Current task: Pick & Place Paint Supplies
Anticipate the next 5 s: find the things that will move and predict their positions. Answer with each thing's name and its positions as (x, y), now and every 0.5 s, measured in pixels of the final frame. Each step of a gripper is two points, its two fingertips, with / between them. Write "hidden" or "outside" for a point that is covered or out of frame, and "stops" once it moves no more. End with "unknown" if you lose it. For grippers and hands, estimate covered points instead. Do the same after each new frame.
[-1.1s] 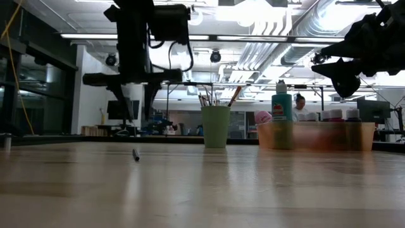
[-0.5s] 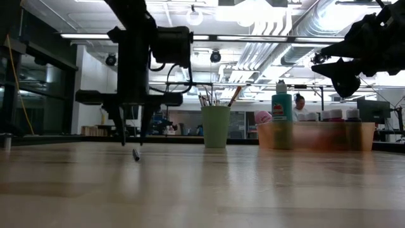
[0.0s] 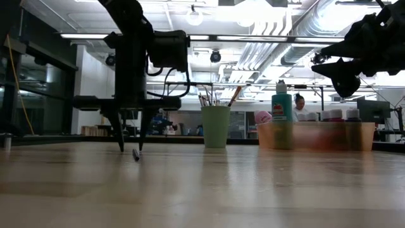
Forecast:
thin dark paintbrush: (135, 155) (136, 155) (123, 153) (197, 79) (213, 62) (225, 80) (223, 90) (220, 115) (219, 120) stops
robot's left gripper: (124, 139)/(140, 139) (126, 141)/(132, 141) (137, 138)/(137, 138) (202, 54)/(202, 54) (221, 26)/(221, 26) (231, 43)/(231, 43) (227, 59)/(227, 59) (222, 58)/(229, 55) (185, 35)/(187, 28) (129, 42)/(126, 30) (111, 38)/(106, 26)

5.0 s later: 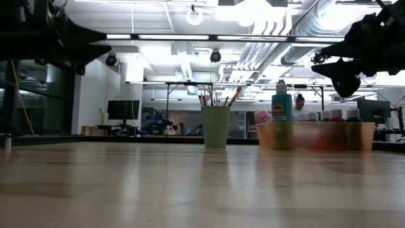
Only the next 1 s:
robot's left gripper: (111, 38)/(106, 26) (109, 62)/(104, 53) (109, 63)/(104, 54)

